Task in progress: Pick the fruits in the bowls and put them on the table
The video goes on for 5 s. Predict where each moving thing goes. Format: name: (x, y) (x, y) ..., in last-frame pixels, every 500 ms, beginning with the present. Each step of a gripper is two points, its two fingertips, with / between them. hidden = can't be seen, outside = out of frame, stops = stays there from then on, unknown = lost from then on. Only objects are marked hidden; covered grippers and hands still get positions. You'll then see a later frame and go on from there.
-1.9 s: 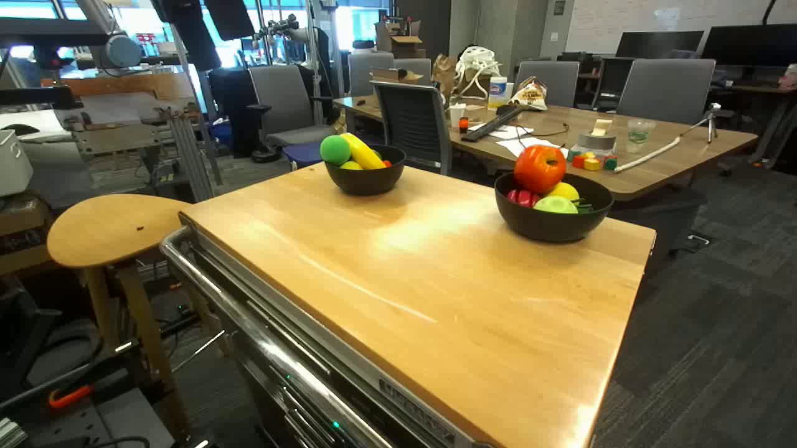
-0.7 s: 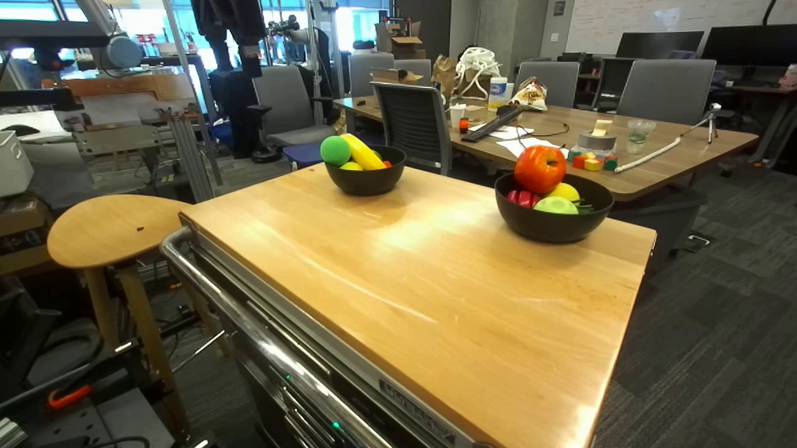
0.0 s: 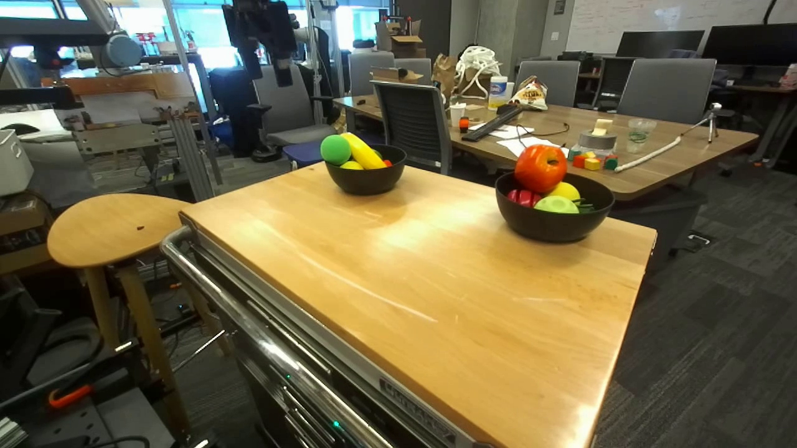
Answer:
green ball: (335, 151) (335, 151) (335, 151) (320, 133) (305, 116) (275, 110) (261, 151) (270, 182) (271, 190) stops
gripper: (287, 86)/(259, 80) (319, 119)/(294, 109) (335, 141)/(313, 131) (343, 152)/(328, 146) (340, 142)/(329, 137) (273, 100)/(261, 98) (266, 153)/(255, 150) (278, 176)/(263, 171) (278, 120)/(243, 117) (297, 65)/(249, 67) (353, 84)/(311, 88)

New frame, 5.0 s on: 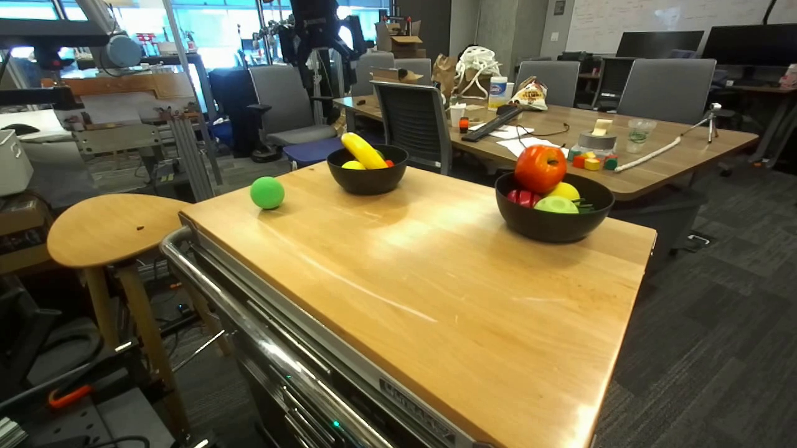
yellow banana: (364, 153) (364, 153) (364, 153) (364, 153) (364, 153) (364, 152) (369, 148) (375, 115) (392, 106) (407, 161) (402, 187)
gripper: (353, 84)/(311, 88) (363, 101)/(323, 105) (355, 110)/(312, 115) (348, 119)/(306, 120) (364, 130)/(324, 133) (373, 149)/(342, 151) (374, 145)/(358, 147) (383, 110)/(366, 113) (409, 86)/(390, 88) (436, 155)/(417, 153) (434, 188)/(414, 185)

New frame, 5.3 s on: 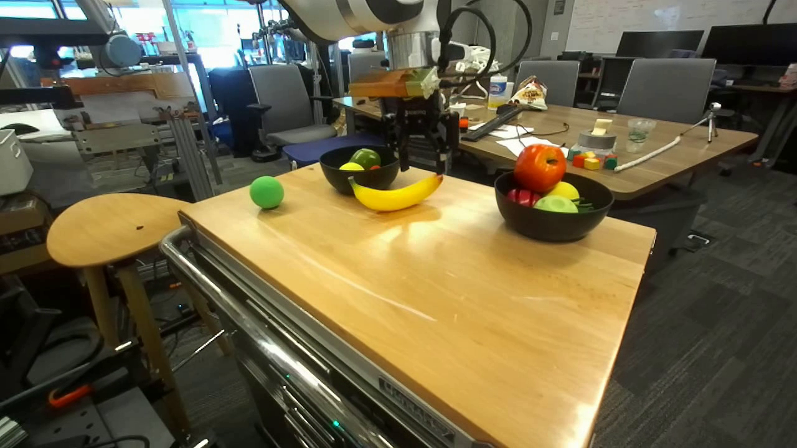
yellow banana: (396, 195) (386, 193) stops
yellow ball: (352, 174) (352, 174) (352, 174) (352, 174) (352, 174) (351, 175) (355, 162) (360, 144) (346, 136) (326, 129) (309, 185)
gripper: (440, 174)/(407, 172) (388, 111)/(351, 103) (385, 128)/(353, 120) (374, 149)/(344, 142) (370, 169)/(342, 163) (367, 184)/(342, 178) (366, 193)/(348, 189) (377, 159)/(360, 155) (364, 145)/(346, 143) (347, 132)/(325, 133) (325, 204)/(303, 202)

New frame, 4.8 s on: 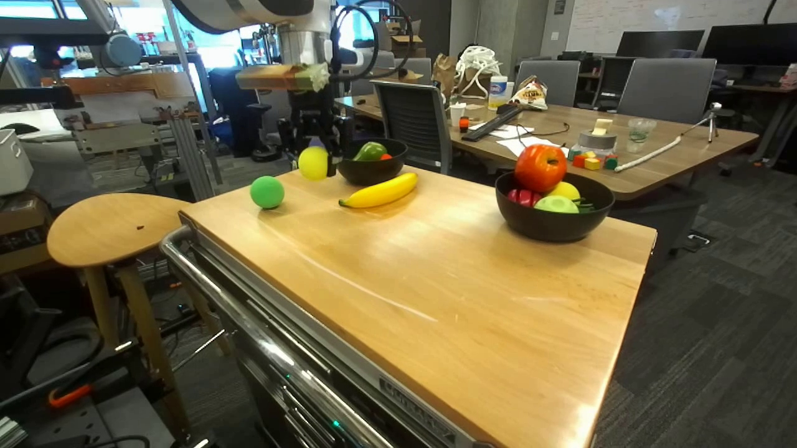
yellow ball: (315, 163) (303, 200) stops
gripper: (333, 177)/(310, 176) (324, 212)/(294, 210) (330, 130)/(288, 131) (339, 77)/(298, 72) (342, 106)/(309, 95) (358, 135)/(336, 121) (376, 153)/(355, 141) (383, 152)/(361, 144) (385, 153)/(363, 149) (395, 171)/(375, 168) (390, 155)/(371, 152)

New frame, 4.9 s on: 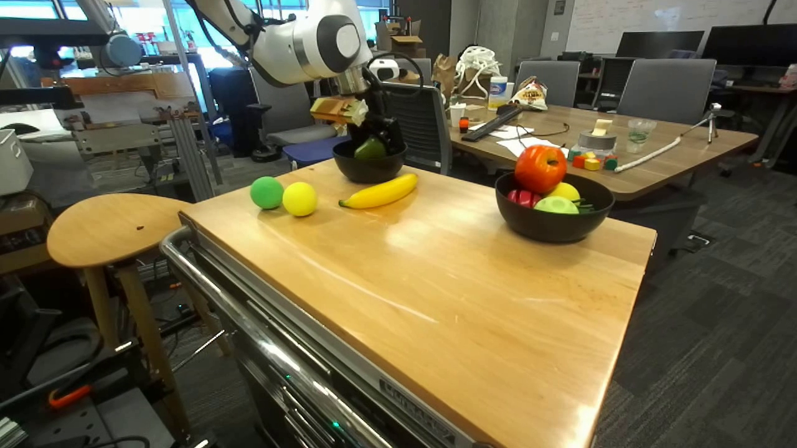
yellow banana: (380, 192) (380, 192) (380, 192) (381, 192) (403, 190) stops
green avocado: (370, 151) (366, 95) (397, 126) (402, 172) (413, 175) (398, 167) (379, 159) (378, 179) (378, 192) (377, 202) (377, 202)
gripper: (392, 160)/(373, 157) (389, 104)/(368, 102) (421, 145)/(400, 137) (427, 186)/(403, 180) (439, 189)/(415, 183) (424, 188)/(402, 178) (398, 168)/(376, 157) (413, 207)/(389, 198) (406, 193)/(375, 184) (387, 116)/(356, 111) (371, 116)/(344, 109)

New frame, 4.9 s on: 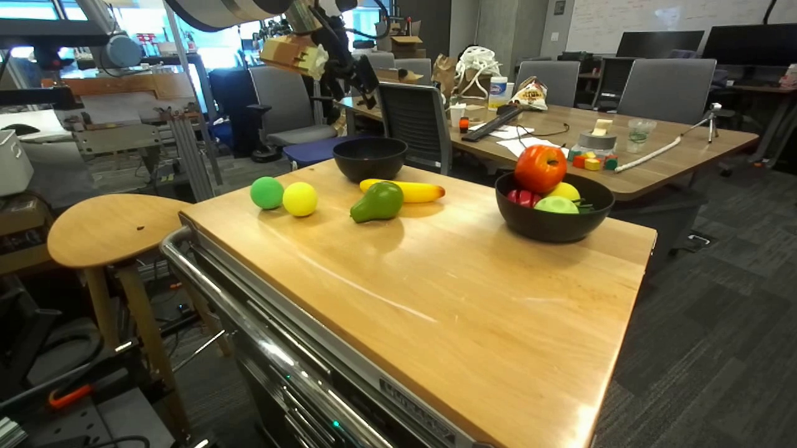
red strawberry: hidden hidden hidden (356, 165) (356, 162) (347, 139) (337, 116) (318, 188) (329, 209) (332, 213) (333, 215)
gripper: (371, 106)/(342, 99) (378, 139)/(361, 134) (386, 156)/(359, 148) (373, 178)/(348, 173) (374, 173)/(359, 171) (373, 131)/(357, 131) (359, 122)/(340, 123) (338, 197)/(318, 195) (343, 200)/(316, 200) (340, 162)/(301, 159) (328, 143)/(289, 133)

